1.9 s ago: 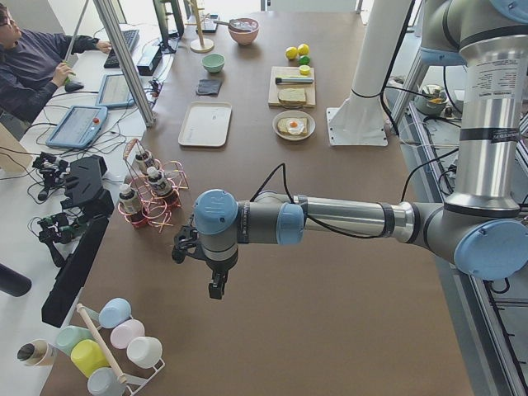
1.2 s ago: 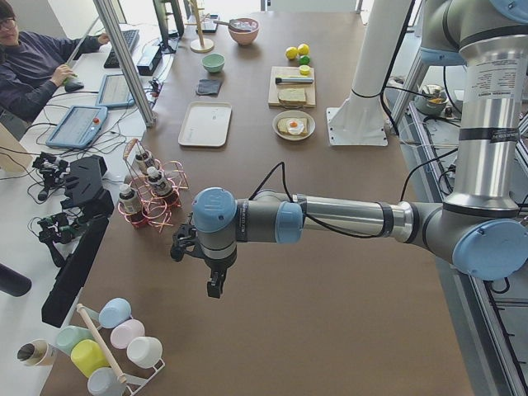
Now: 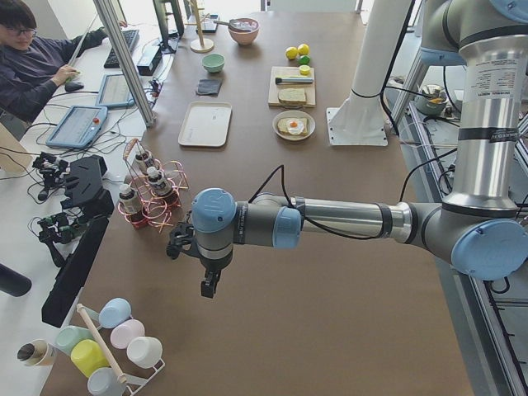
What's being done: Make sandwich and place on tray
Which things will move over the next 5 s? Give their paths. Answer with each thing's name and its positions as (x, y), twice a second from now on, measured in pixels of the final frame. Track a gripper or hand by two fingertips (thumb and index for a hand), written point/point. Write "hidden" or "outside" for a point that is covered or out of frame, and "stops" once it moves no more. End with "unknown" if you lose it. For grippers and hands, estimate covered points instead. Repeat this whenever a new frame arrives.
hand on the left: (70, 66)/(80, 73) (70, 65)/(79, 72) (70, 66)/(79, 73) (71, 68)/(80, 75) (68, 68)/(77, 76) (64, 68)/(70, 75) stops
robot's left gripper: (212, 291)/(222, 260) (194, 265)/(206, 236) (188, 250)/(203, 223) (188, 246)/(203, 220) stops
robot's right gripper: (268, 6)/outside (263, 4)/outside (258, 14)/(256, 9) (262, 43)/(261, 38) (275, 69)/(275, 64) (288, 85)/(287, 80) (289, 92)/(288, 88) (285, 94)/(285, 90) (284, 94)/(284, 91) (284, 93)/(283, 92) (281, 86)/(281, 86)

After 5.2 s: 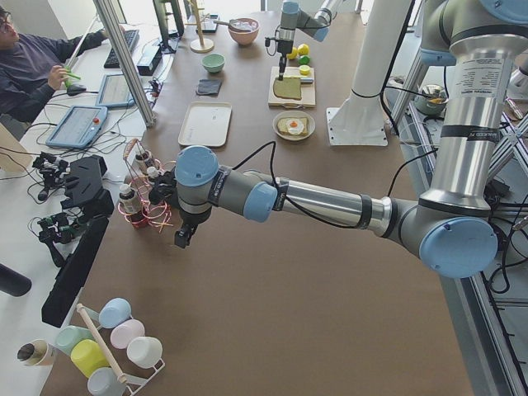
plain bread slice: (287, 87) (291, 96) (294, 105) (294, 115) (294, 117) stops
robot's right gripper: (280, 82)/(280, 82) (279, 81)/(279, 81) (287, 97)/(287, 97) (286, 107)/(286, 107) (287, 111)/(287, 110) (288, 113)/(288, 113) (286, 113)/(286, 112) (278, 106)/(278, 100) (257, 85)/(257, 77) (246, 54)/(244, 45) (251, 23)/(248, 14)

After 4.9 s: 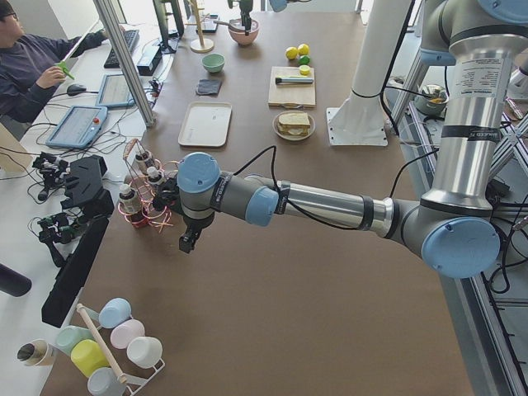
robot's left gripper: (191, 248)/(207, 222) (192, 249)/(207, 223) (203, 264)/(216, 237) (217, 293)/(228, 264) (222, 301)/(232, 272) (223, 302)/(233, 272) (222, 301)/(232, 272) (222, 300)/(231, 271) (221, 300)/(231, 270) (212, 280)/(223, 253) (211, 215)/(219, 191)
robot's right gripper: (249, 29)/(245, 21) (263, 15)/(261, 6) (268, 14)/(267, 5) (268, 14)/(268, 6) (269, 15)/(269, 6) (269, 15)/(269, 6) (269, 15)/(269, 6) (269, 15)/(269, 7) (269, 15)/(269, 7) stops

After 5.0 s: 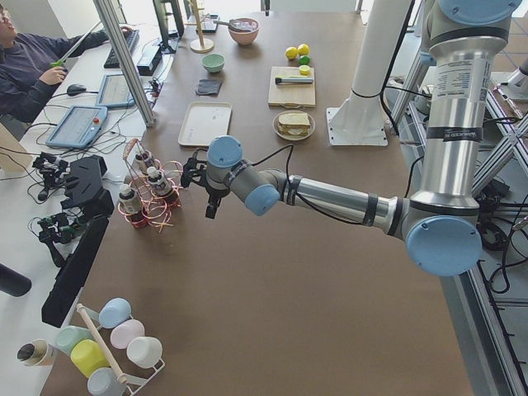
round cream plate: (294, 125) (294, 125) (294, 125) (294, 125) (294, 125) (294, 125) (294, 125) (294, 125) (282, 124) (264, 121) (245, 117)
robot's left gripper: (212, 211)/(219, 188) (232, 173)/(236, 153) (257, 153)/(258, 134) (276, 145)/(278, 128) (289, 139)/(290, 130) (288, 140)/(289, 132) (290, 143)/(290, 136) (292, 142)/(293, 137) (292, 142)/(292, 141) (281, 138)/(281, 138) (251, 131)/(251, 130)

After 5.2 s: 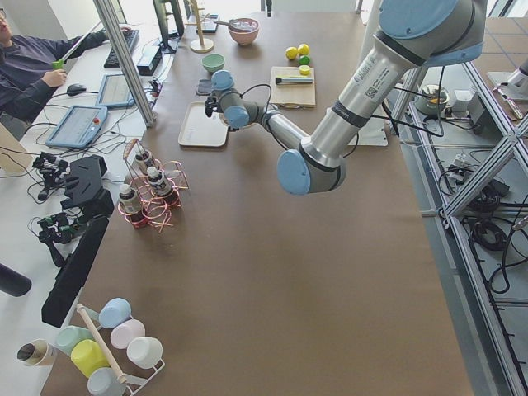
round cream plate: (238, 116) (216, 119) (206, 120) stops
long stick with green handle: (94, 27) (94, 28) (93, 28) (93, 28) (93, 28) (93, 28) (80, 25) (46, 17) (38, 16) (33, 15) (29, 15)
hand on the left: (62, 71)/(67, 76) (60, 69)/(64, 75) (59, 68)/(63, 74) (60, 67)/(64, 73) (60, 65)/(65, 73) (61, 66)/(66, 73) (57, 65)/(64, 73) (48, 62)/(60, 72) stops
hand on the right: (116, 35)/(131, 31) (116, 35)/(132, 31) (116, 35)/(132, 31) (116, 35)/(132, 31) (116, 35)/(132, 31) (116, 30)/(129, 26) (115, 29)/(126, 23) (115, 34)/(125, 28) (112, 34)/(122, 29) (109, 34)/(118, 28) (107, 34)/(116, 28)
robot's left gripper: (237, 130)/(237, 130) (207, 131)/(207, 130) (200, 132)/(200, 132) (200, 134)/(201, 129) (198, 138)/(202, 122) (215, 146)/(219, 128) (214, 190)/(222, 170) (206, 243)/(219, 220) (223, 286)/(235, 259) (230, 311)/(238, 280) (232, 314)/(237, 282)

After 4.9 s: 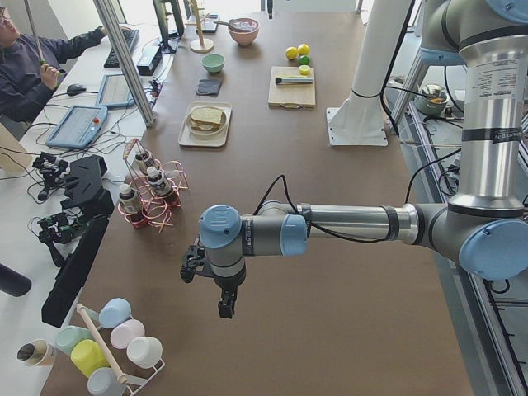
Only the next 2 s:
hand on the right: (107, 34)/(116, 28) (108, 34)/(119, 29) (108, 34)/(122, 29) (110, 34)/(125, 30) (112, 35)/(130, 31)

